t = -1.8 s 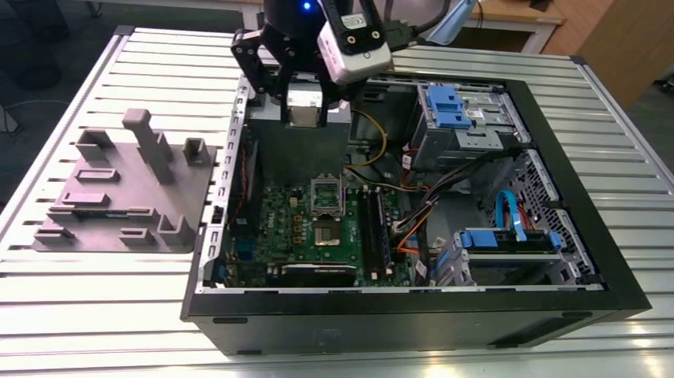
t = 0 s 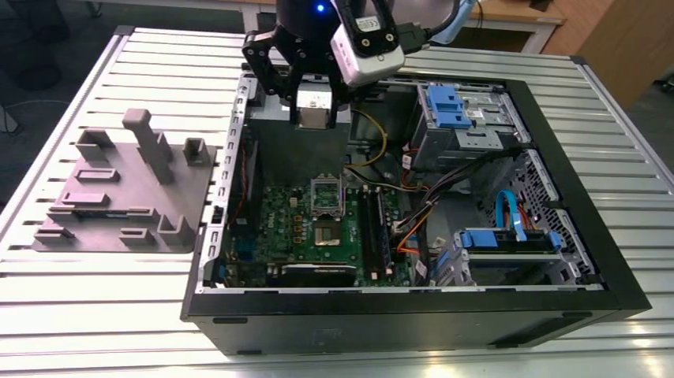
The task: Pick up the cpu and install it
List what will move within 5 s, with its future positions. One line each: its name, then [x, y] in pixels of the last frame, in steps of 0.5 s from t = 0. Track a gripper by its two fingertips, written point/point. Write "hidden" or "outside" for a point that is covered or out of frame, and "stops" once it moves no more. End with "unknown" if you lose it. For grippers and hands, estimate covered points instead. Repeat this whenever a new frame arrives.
square silver CPU: [313, 119] [314, 119] [314, 119] [315, 119] [315, 119] [318, 120] [322, 122] [326, 123] stops
gripper: [332, 125]/[299, 123] [332, 126]/[299, 124] [333, 126]/[300, 124] [333, 126]/[301, 124] [333, 126]/[301, 124] [334, 128]/[301, 125] [341, 130]/[308, 128] [344, 130]/[312, 128] stops

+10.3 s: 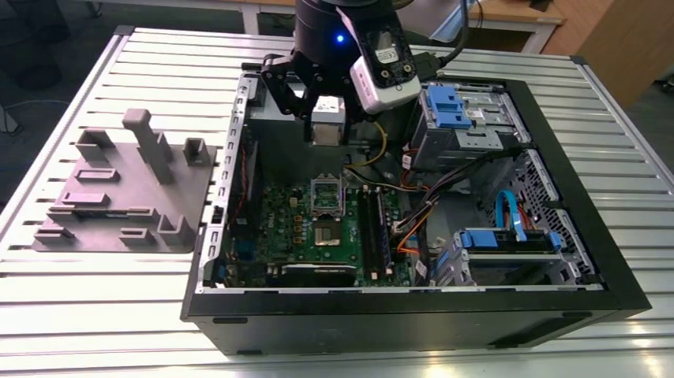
square silver CPU: [326, 134] [325, 140] [327, 146] [329, 152] [329, 156] [329, 160] [330, 165] [330, 171] [330, 176] [330, 180] [330, 182]
gripper: [344, 142]/[313, 140] [343, 146]/[312, 144] [344, 154]/[313, 152] [346, 158]/[316, 156] [347, 160]/[317, 159] [346, 164]/[317, 164] [346, 171]/[317, 171] [347, 177]/[318, 178] [347, 182]/[318, 182] stops

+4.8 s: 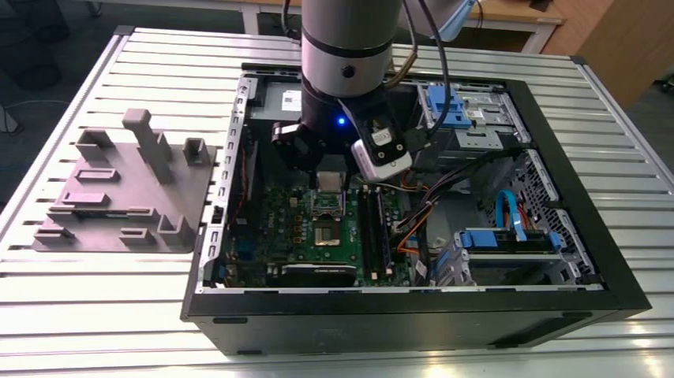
square silver CPU: [330, 182] [330, 182] [330, 184] [329, 189] [329, 193] [329, 197] [329, 201] stops
gripper: [346, 186]/[318, 186] [346, 187]/[318, 187] [346, 189]/[318, 188] [346, 191]/[318, 191] [346, 195]/[318, 194] [346, 203]/[318, 202] [345, 206]/[318, 206] stops

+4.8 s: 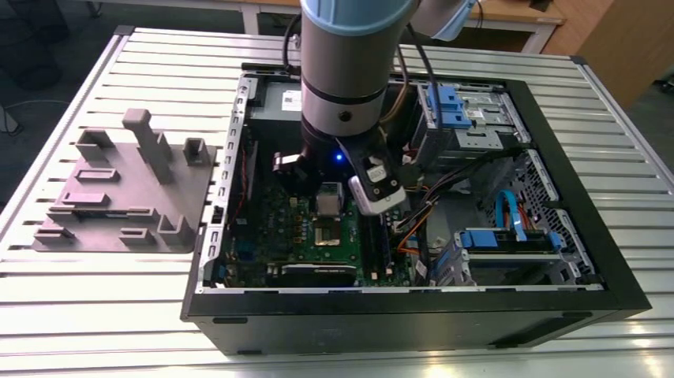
square silver CPU: [329, 205] [329, 207] [329, 208] [329, 208] [328, 210] [328, 211] [328, 213] [328, 215] [327, 217] [327, 220] [327, 223]
gripper: [345, 209]/[318, 209] [345, 211]/[318, 211] [345, 212]/[318, 211] [345, 212]/[318, 212] [345, 212]/[318, 212] [345, 214]/[318, 214] [344, 216]/[318, 216] [344, 218]/[318, 218] [344, 221]/[318, 221] [344, 224]/[318, 224] [344, 228]/[318, 228]

